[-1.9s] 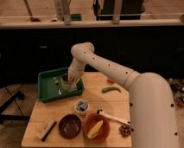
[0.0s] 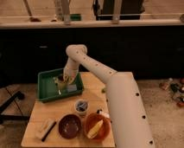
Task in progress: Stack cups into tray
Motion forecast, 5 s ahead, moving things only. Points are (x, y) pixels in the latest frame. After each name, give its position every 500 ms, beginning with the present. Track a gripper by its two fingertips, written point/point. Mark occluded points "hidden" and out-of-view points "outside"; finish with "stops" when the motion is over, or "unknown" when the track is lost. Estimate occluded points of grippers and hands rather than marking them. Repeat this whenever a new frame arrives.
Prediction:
light green cup: (62, 82) (62, 81) (61, 81) (64, 80) (64, 78) (64, 77) (64, 76) (64, 76) (64, 77) (66, 78) (67, 78)
robot's right gripper: (66, 85)/(64, 84) (65, 84)/(64, 84) (65, 84)/(63, 83) (66, 82)/(65, 82) (68, 81)/(66, 80) (67, 79)/(65, 78) (67, 79)/(65, 78) (67, 79)/(65, 78) (71, 80)/(61, 77) stops

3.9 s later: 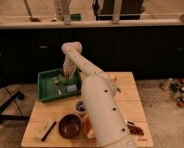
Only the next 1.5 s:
light green cup: (64, 76) (65, 78) (67, 78) (68, 78)

